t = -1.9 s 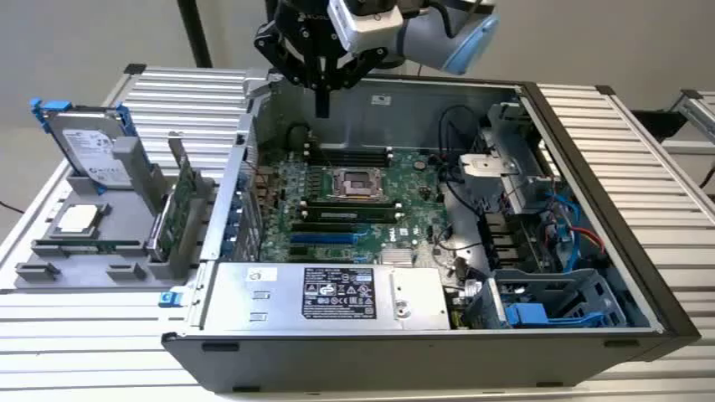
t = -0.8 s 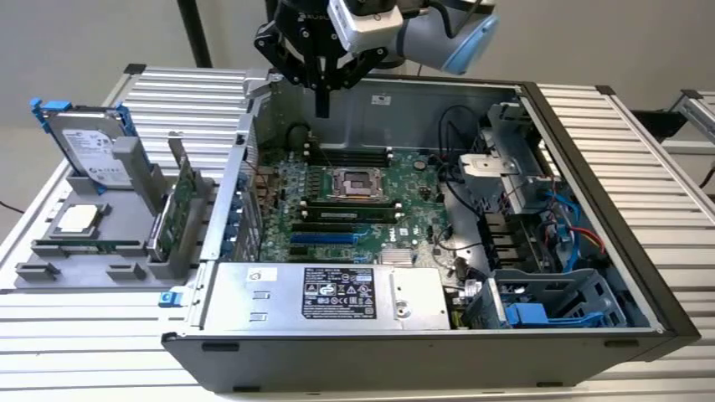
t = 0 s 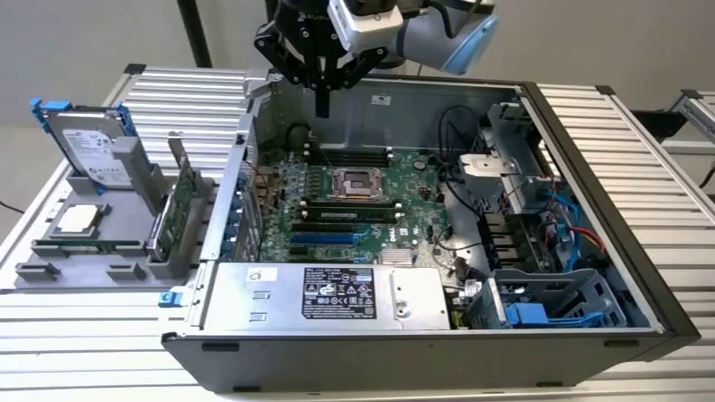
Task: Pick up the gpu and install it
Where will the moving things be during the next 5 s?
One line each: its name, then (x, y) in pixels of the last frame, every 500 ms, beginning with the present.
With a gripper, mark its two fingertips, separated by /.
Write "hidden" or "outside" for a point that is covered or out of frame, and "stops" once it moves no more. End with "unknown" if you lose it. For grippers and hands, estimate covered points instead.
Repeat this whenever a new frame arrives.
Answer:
gripper: (322, 114)/(322, 114) (322, 114)/(322, 114) (317, 114)/(317, 114) (312, 114)/(312, 114) (305, 114)/(305, 114) (299, 114)/(299, 114) (295, 114)/(295, 114) (290, 114)/(290, 114) (286, 113)/(286, 113) (282, 113)/(282, 113) (277, 113)/(277, 113)

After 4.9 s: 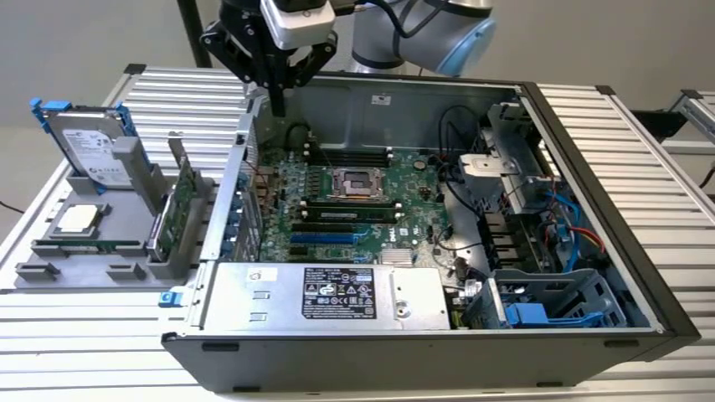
gripper: (278, 113)/(278, 113) (273, 113)/(273, 113) (267, 113)/(267, 113) (260, 113)/(260, 113) (253, 113)/(253, 113) (246, 112)/(246, 112) (240, 112)/(240, 112) (234, 112)/(234, 112) (227, 112)/(227, 112) (219, 112)/(219, 112) (211, 112)/(211, 112)

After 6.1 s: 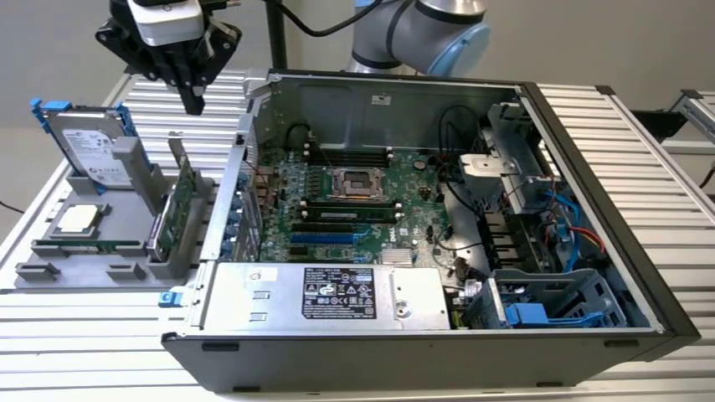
gripper: (194, 112)/(194, 112) (185, 112)/(185, 112) (177, 113)/(177, 113) (166, 114)/(166, 114) (155, 115)/(155, 115) (144, 116)/(144, 116) (133, 117)/(133, 117) (124, 118)/(124, 118) stops

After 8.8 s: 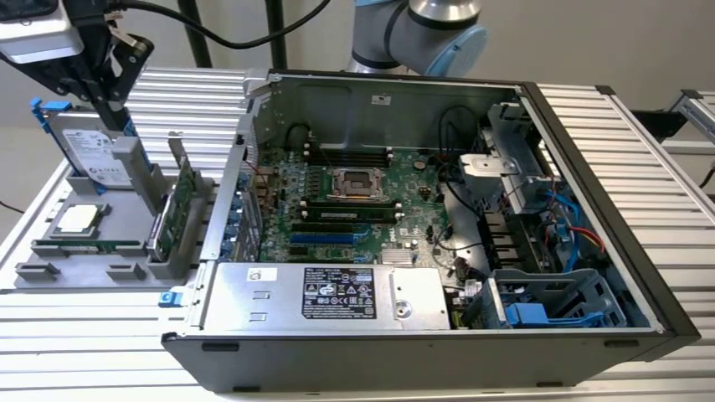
gripper: (118, 127)/(118, 127) (117, 128)/(117, 128) (117, 128)/(117, 128) (117, 128)/(117, 128) (154, 120)/(68, 116) (154, 121)/(68, 116) (154, 121)/(68, 116) (154, 122)/(69, 117) (155, 124)/(70, 119) stops

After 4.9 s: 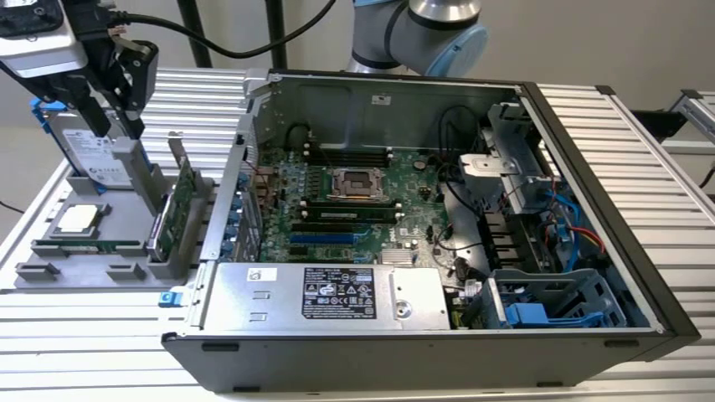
gripper: (156, 127)/(72, 123) (157, 128)/(72, 123) (157, 129)/(73, 124) (157, 129)/(73, 125) (158, 131)/(74, 127) (159, 133)/(76, 129) (160, 135)/(77, 131) (161, 137)/(78, 133) (161, 139)/(80, 135) stops

